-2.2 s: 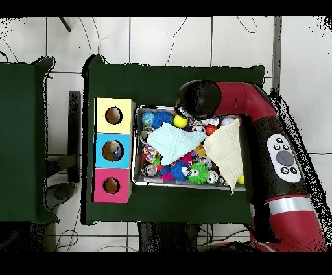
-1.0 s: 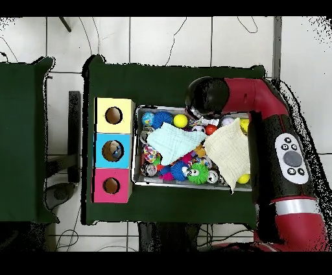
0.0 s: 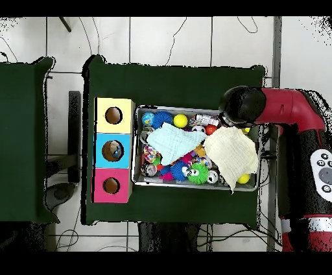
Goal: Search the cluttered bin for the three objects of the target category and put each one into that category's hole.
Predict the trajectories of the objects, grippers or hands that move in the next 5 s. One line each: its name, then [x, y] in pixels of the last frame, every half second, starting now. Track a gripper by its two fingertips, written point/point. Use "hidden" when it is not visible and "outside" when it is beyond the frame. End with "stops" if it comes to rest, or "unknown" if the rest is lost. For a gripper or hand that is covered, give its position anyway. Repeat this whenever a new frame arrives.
gripper: [229, 120]/[237, 112] [237, 125]/[244, 117] [241, 129]/[249, 121] [239, 134]/[247, 127] [240, 143]/[247, 136] [238, 150]/[244, 143] [238, 150]/[245, 143] [241, 146]/[241, 146] [242, 145]/[242, 145] [243, 147]/[243, 147] [239, 150]/[239, 150]

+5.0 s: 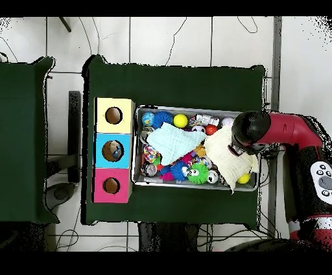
cream cloth: [231, 152] [228, 155] [224, 156] [215, 156] [205, 153] [200, 151] [194, 148] stops
gripper: [239, 150]/[239, 150] [232, 153]/[232, 153] [223, 155]/[223, 155] [208, 150]/[208, 150] [195, 148]/[195, 148] [191, 144]/[191, 144] [180, 137]/[180, 137] [169, 140]/[169, 140] [169, 147]/[175, 140] [170, 148]/[176, 141] [175, 144]/[181, 136]

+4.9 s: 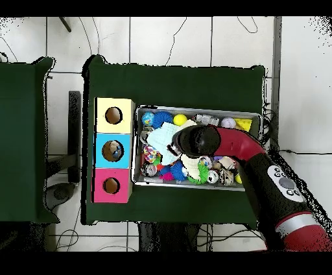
cream cloth: [191, 147] [193, 147] [194, 146] [195, 146] [196, 145] [197, 145] [198, 145] [201, 144] [206, 143] [202, 143] [202, 143]
gripper: [172, 146]/[178, 139] [177, 141]/[184, 134] [184, 135]/[191, 128] [190, 132]/[196, 125] [194, 130]/[201, 122] [194, 130]/[200, 123] [196, 134]/[202, 126] [204, 136]/[211, 128] [215, 131]/[223, 123] [219, 128]/[227, 121] [218, 129]/[226, 122]

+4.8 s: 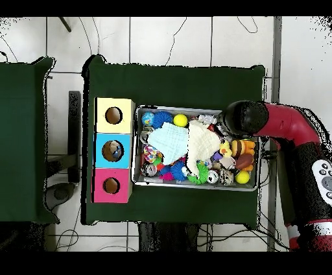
gripper: [219, 128]/[226, 121] [218, 131]/[225, 124] [219, 133]/[226, 126] [223, 135]/[230, 128] [227, 136]/[234, 129] [230, 137]/[238, 131] [229, 138]/[236, 132] [226, 136]/[234, 130] stops

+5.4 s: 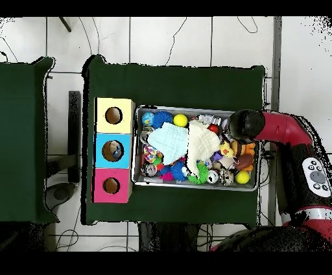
gripper: [228, 137]/[234, 131] [228, 137]/[235, 131] [227, 139]/[234, 133] [226, 141]/[233, 136] [225, 140]/[232, 136] [224, 139]/[228, 136] [217, 134]/[217, 134] [210, 135]/[210, 135] stops

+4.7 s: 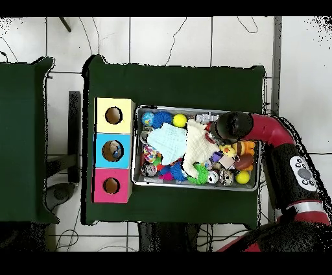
crushed silver can: [207, 118] [207, 118] [206, 118] [204, 118] [200, 118] [201, 119] [203, 119] [203, 119] hidden hidden hidden
gripper: [211, 134]/[211, 134] [210, 136]/[211, 134] [210, 135]/[211, 134] [212, 132]/[215, 129] [210, 132]/[214, 127] [212, 135]/[218, 128] [218, 137]/[222, 129] [218, 137]/[222, 128] [220, 137]/[224, 129] [220, 138]/[224, 129] [222, 135]/[223, 133]

